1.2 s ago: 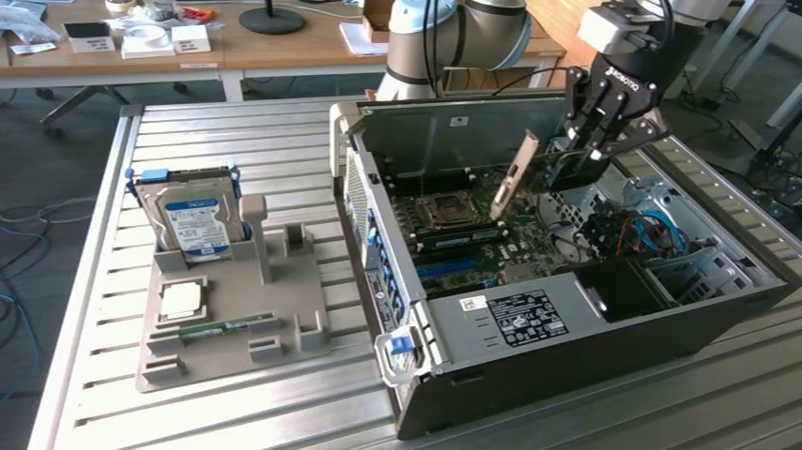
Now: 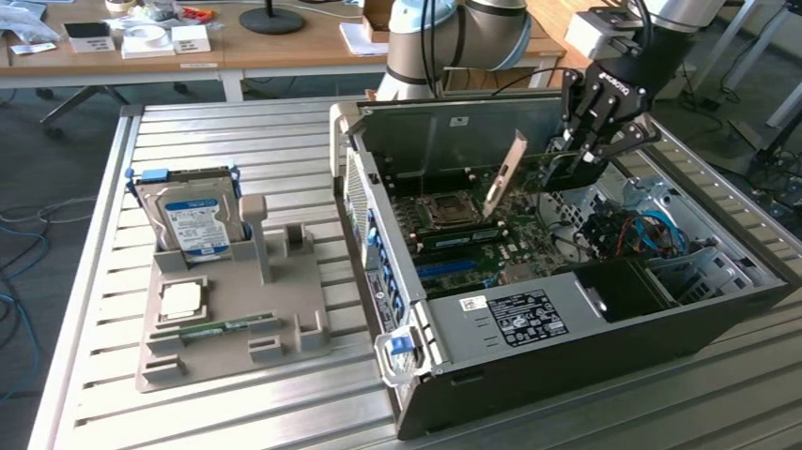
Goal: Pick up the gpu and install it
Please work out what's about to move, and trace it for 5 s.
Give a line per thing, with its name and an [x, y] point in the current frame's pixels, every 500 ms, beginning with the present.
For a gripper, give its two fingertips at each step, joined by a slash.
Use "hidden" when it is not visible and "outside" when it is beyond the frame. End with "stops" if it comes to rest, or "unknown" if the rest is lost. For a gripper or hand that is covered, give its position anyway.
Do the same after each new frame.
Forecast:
graphics card with metal bracket: [548, 174] [548, 175] [548, 176] [549, 177] [547, 177] [546, 177] [545, 177] [541, 177] [538, 179] [533, 181] [529, 183]
gripper: [567, 160]/[575, 169] [567, 160]/[575, 169] [570, 159]/[578, 169] [569, 161]/[577, 170] [568, 162]/[576, 171] [568, 162]/[576, 171] [567, 162]/[575, 171] [562, 163]/[569, 172] [559, 166]/[565, 175] [554, 168]/[561, 177] [549, 171]/[555, 180]

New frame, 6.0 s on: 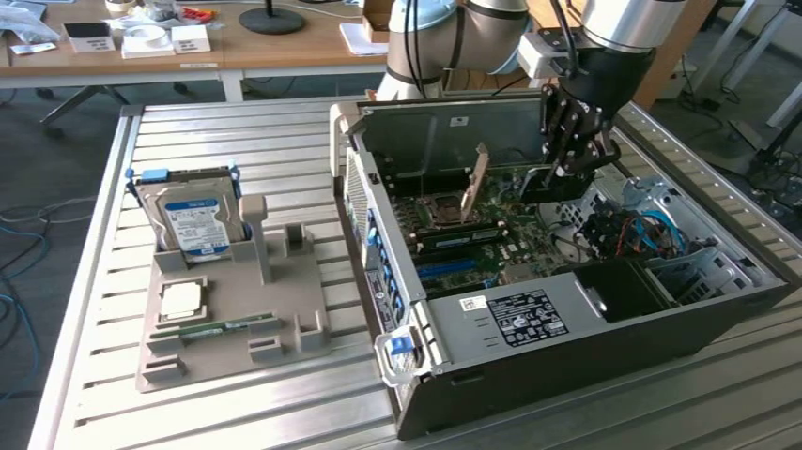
graphics card with metal bracket: [524, 184] [523, 184] [521, 187] [518, 191] [516, 194] [514, 195] [508, 196] [505, 198] [502, 201] stops
gripper: [546, 173]/[552, 182] [546, 173]/[552, 183] [542, 175]/[548, 185] [538, 180]/[543, 189] [536, 182]/[541, 192] [535, 182]/[540, 192] [529, 184]/[534, 194] [524, 187]/[530, 196] [521, 191]/[526, 201] stops

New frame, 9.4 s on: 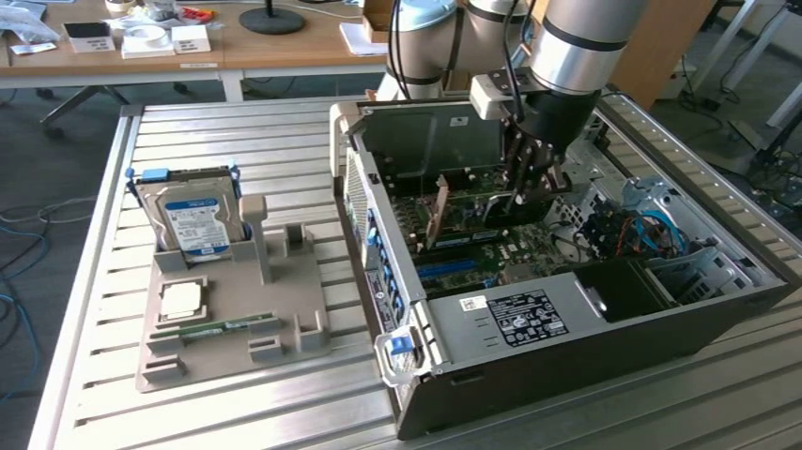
graphics card with metal bracket: [487, 212] [487, 212] [486, 212] [482, 213] [478, 216] [475, 219] [474, 219] stops
gripper: [508, 199]/[513, 209] [508, 199]/[513, 209] [506, 199]/[511, 209] [501, 200]/[506, 210] [498, 205]/[502, 214] [497, 206]/[502, 215] [492, 207]/[497, 217] stops

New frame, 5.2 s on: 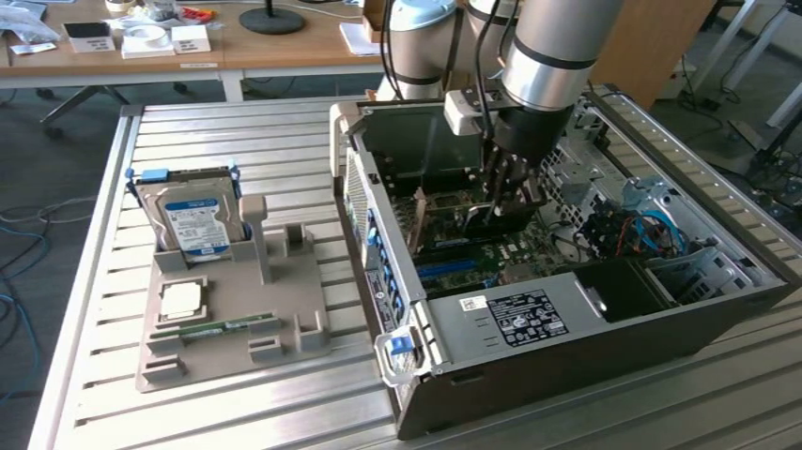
graphics card with metal bracket: [469, 221] [467, 223] [466, 225] [464, 227] [463, 230] [462, 233] [460, 235] [457, 236] stops
gripper: [488, 210]/[493, 220] [486, 211]/[491, 221] [486, 213]/[491, 223] [485, 216]/[489, 226] [483, 219]/[488, 229] [481, 222]/[485, 232] [478, 224]/[483, 234] [476, 225]/[480, 235] [473, 228]/[478, 238] stops

